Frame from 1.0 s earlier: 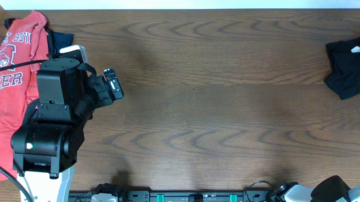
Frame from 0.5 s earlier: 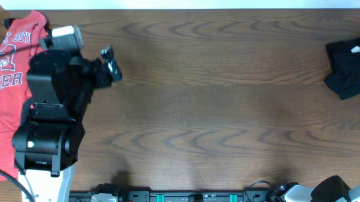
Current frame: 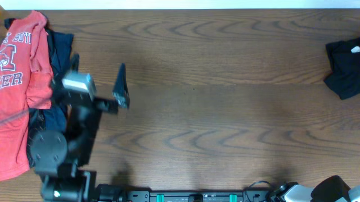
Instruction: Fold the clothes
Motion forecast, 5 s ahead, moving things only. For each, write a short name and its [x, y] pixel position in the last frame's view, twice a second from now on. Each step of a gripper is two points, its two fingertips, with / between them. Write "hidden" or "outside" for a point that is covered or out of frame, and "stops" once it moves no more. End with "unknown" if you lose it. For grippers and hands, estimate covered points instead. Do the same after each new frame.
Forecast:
robot's left gripper: [80, 58]/[124, 69] [96, 94]/[136, 108] [98, 105]/[134, 113] [97, 110]/[131, 113] [103, 115]/[134, 118] stops
robot's right gripper: outside outside outside outside outside outside outside outside outside [309, 14]/[346, 16] [259, 11]/outside

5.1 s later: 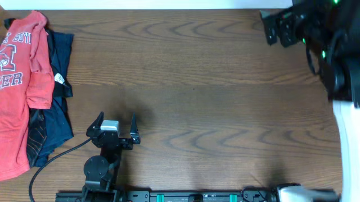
robot's right gripper: [262, 13]/outside [269, 82]/[308, 71] [265, 109]/[301, 102] [264, 116]/[298, 110] [258, 119]/[289, 113] [253, 121]/[282, 114] [249, 123]/[278, 114] [250, 123]/[279, 114] [253, 121]/[283, 114] stops

